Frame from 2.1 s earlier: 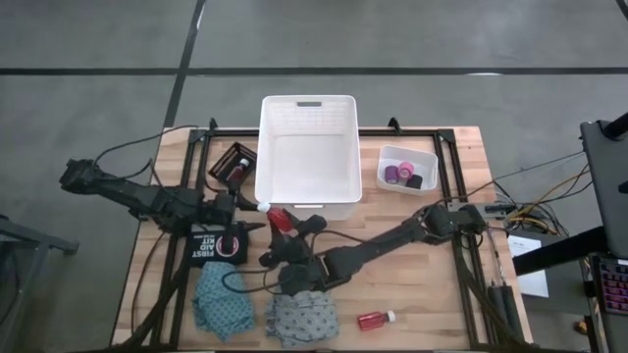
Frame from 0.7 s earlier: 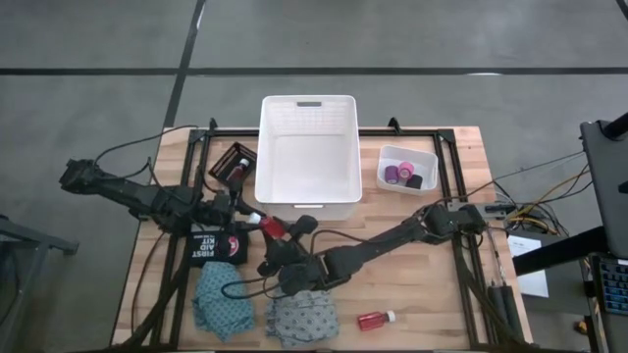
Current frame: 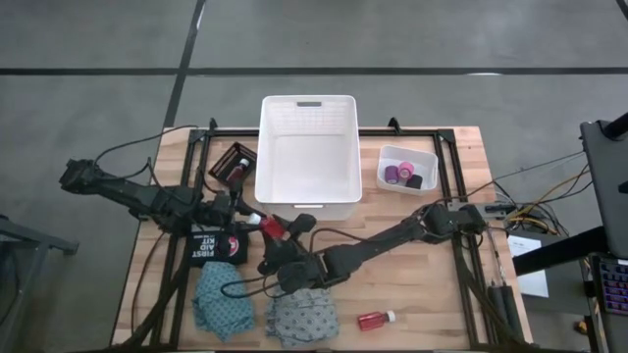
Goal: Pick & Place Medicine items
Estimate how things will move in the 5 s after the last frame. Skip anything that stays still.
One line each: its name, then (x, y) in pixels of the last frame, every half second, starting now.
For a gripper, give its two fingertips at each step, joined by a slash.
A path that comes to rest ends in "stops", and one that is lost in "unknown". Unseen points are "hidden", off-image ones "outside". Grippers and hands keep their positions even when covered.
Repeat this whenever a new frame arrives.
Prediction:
red bottle with white cap: (268, 226) (268, 226) (252, 204) (236, 183) (223, 167) (212, 155) (216, 157) (225, 156) (232, 157) stops
robot's left gripper: (265, 219)/(264, 227) (265, 219)/(264, 227) (254, 210)/(252, 218) (226, 174)/(226, 182) (216, 158)/(221, 164) (206, 152)/(213, 155) (212, 153)/(219, 156) (217, 149)/(223, 151) (226, 151)/(233, 153) (227, 159)/(234, 161) (227, 159)/(233, 162)
robot's right gripper: (263, 227)/(274, 213) (261, 228)/(276, 210) (270, 236)/(286, 218) (283, 232)/(301, 218) (284, 226)/(303, 212) (286, 208)/(304, 195) (282, 200)/(298, 185) (293, 196)/(309, 181) stops

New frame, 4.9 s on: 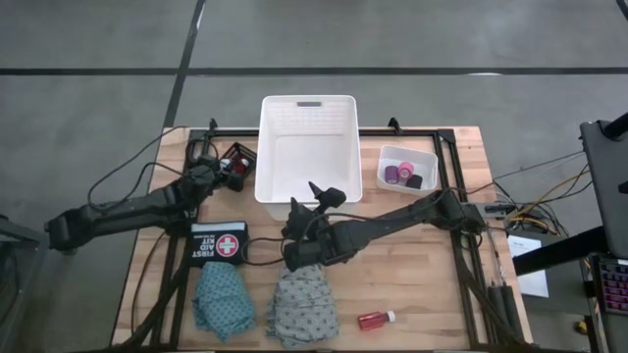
robot's left gripper: (227, 159)/(233, 162) (227, 159)/(233, 162) (228, 158)/(234, 160) (227, 161)/(233, 163) (227, 161)/(233, 163) (228, 161)/(234, 164) (228, 162)/(234, 164) (226, 163)/(238, 168) (225, 160)/(239, 166) (232, 153)/(243, 159) (229, 127)/(240, 136)

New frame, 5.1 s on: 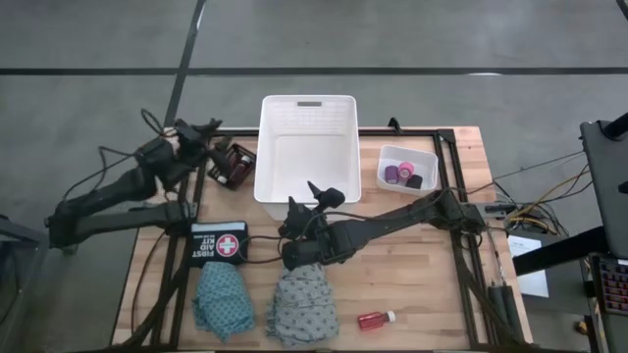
robot's left gripper: (223, 122)/(234, 131) (234, 161)/(236, 176) stops
robot's right gripper: (291, 195)/(309, 181) (291, 195)/(309, 181) (290, 195)/(309, 181) (300, 204)/(302, 190) (316, 249)/(330, 229) (336, 320)/(342, 289) (356, 345)/(354, 315) (392, 345)/(393, 318) (390, 321)/(393, 297) (385, 335)/(388, 310) (389, 331)/(392, 307)

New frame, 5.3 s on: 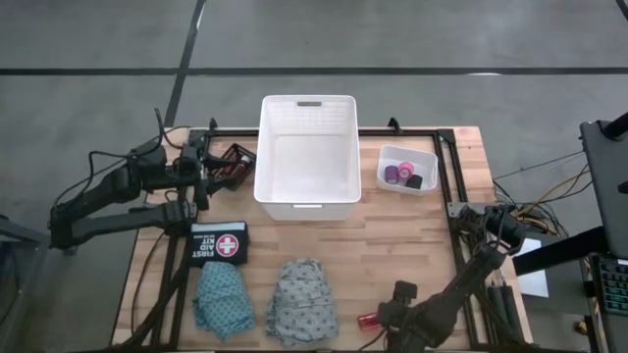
red bottle with white cap: (375, 320) (375, 320) (375, 320) (375, 320) (375, 320) (375, 319) (376, 318) (375, 318) (375, 318) (372, 320) (361, 313)
robot's right gripper: (386, 328)/(390, 305) (386, 330)/(389, 306) (386, 328)/(390, 305) (383, 335)/(386, 311) (378, 337)/(382, 313) (378, 331)/(388, 311) (385, 328)/(392, 307) (388, 326)/(392, 308) (388, 322)/(390, 312) (384, 321)/(386, 310) (377, 317)/(380, 307)

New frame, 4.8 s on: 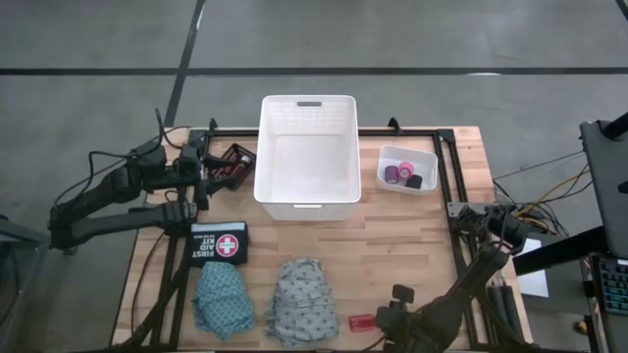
red bottle with white cap: (367, 322) (352, 301) (339, 280) (331, 262) (322, 246) (314, 236) (307, 232) (296, 235) (290, 230) (287, 230) (282, 227)
robot's left gripper: (235, 164)/(237, 177) (235, 164)/(237, 177) (235, 164)/(237, 177) (235, 163)/(237, 175) (249, 191)/(249, 198) (251, 186)/(249, 194) (250, 196)/(246, 207) (269, 221)/(268, 230) stops
robot's right gripper: (378, 325)/(380, 315) (365, 303)/(369, 292) (350, 279)/(354, 269) (343, 262)/(347, 253) (336, 249)/(342, 240) (322, 238)/(328, 229) (320, 233)/(326, 224) (307, 237)/(312, 227) (302, 232)/(308, 223) (299, 234)/(304, 224) (291, 228)/(296, 219)

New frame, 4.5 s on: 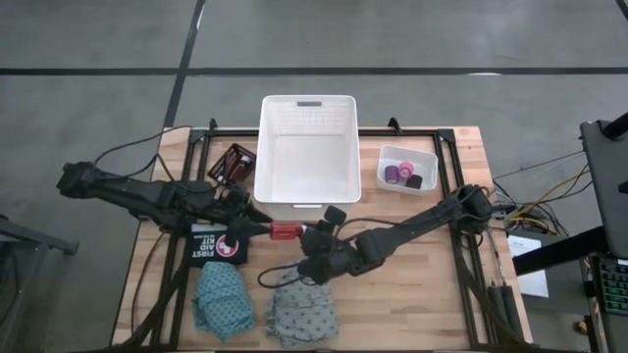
red bottle with white cap: (287, 230) (282, 227) (280, 227) (280, 227) (280, 227) (280, 227) (280, 227) (276, 223) (256, 196) (225, 153) (225, 164)
robot's left gripper: (272, 222)/(271, 231) (272, 222)/(270, 231) (271, 222)/(270, 231) (271, 222)/(271, 228) (271, 223)/(271, 228) (271, 223)/(271, 228) (271, 223)/(271, 228) (270, 223)/(270, 228) (247, 200)/(247, 206) (216, 153)/(222, 158) (218, 165)/(225, 170)
robot's right gripper: (299, 234)/(304, 224) (291, 228)/(296, 219) (291, 230)/(295, 221) (291, 231)/(295, 221) (290, 231)/(296, 220) (290, 232)/(296, 220) (287, 234)/(296, 217) (286, 242)/(297, 219) (289, 253)/(299, 228) stops

